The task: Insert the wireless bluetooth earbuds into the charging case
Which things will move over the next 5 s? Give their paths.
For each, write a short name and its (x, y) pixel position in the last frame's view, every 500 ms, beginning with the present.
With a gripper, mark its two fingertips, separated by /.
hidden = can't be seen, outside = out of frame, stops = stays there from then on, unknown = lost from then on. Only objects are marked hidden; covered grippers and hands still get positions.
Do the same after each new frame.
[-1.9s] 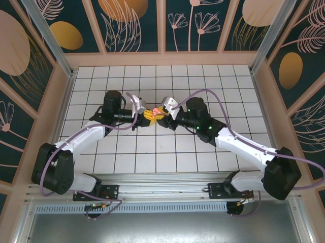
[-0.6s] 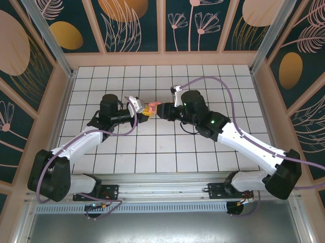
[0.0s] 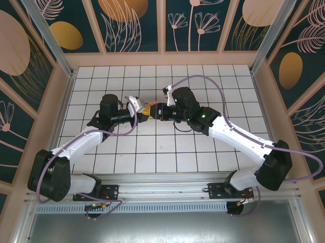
robot's right gripper: (150, 111)/(155, 111) (149, 111)/(154, 111) (149, 111)/(153, 111) (150, 110)/(153, 110) (152, 109)/(152, 109) (153, 110)/(153, 110) (153, 110)/(153, 110) (155, 110)/(156, 111) (157, 107)/(160, 108) (157, 111)/(158, 111) (153, 113)/(155, 113)

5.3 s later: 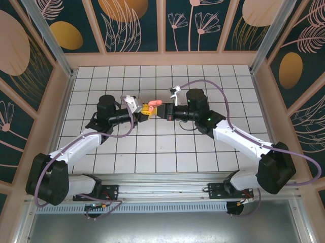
robot's right gripper: (154, 111)/(155, 111) (155, 109)/(156, 109) (156, 106)/(157, 106) (150, 108)/(151, 108) (152, 106)/(153, 106) (151, 106)/(153, 106) (154, 101)/(157, 101) (165, 106)/(166, 106) (162, 107)/(163, 108) (158, 107)/(159, 107) (156, 107)/(159, 108)

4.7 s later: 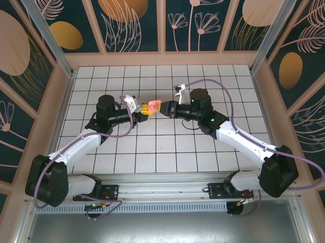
pink charging case: (155, 106) (154, 106) (155, 107) (156, 108) (157, 108) (159, 101) (172, 102) (185, 108) (184, 111) stops
robot's left gripper: (151, 110)/(152, 112) (151, 110)/(152, 112) (152, 110)/(153, 113) (153, 112)/(154, 114) (153, 111)/(153, 114) (154, 103)/(155, 105) (172, 104)/(174, 104) (182, 110)/(183, 110) (182, 114)/(184, 113) (177, 116)/(183, 113) (152, 106)/(166, 101)
robot's right gripper: (158, 107)/(159, 107) (156, 107)/(158, 108) (161, 103)/(164, 103) (158, 101)/(163, 100) (158, 104)/(162, 103) (180, 98)/(185, 101) (202, 103)/(207, 108) (205, 108)/(210, 113) (209, 107)/(213, 113) (210, 107)/(214, 113) (211, 108)/(220, 118)

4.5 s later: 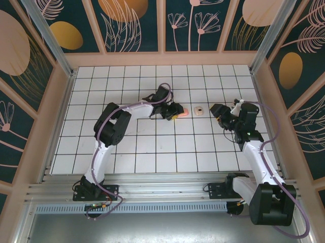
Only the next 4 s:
robot's left gripper: (177, 116)/(183, 113) (151, 105)/(165, 101) (94, 115)/(112, 109) (79, 123)/(97, 116) (81, 117)/(99, 111) (83, 115)/(101, 110) stops
robot's right gripper: (210, 107)/(214, 113) (211, 108)/(220, 118) (227, 113)/(242, 121) (228, 115)/(244, 121) (227, 109)/(244, 114) (222, 111)/(238, 114) (219, 110)/(236, 112) stops

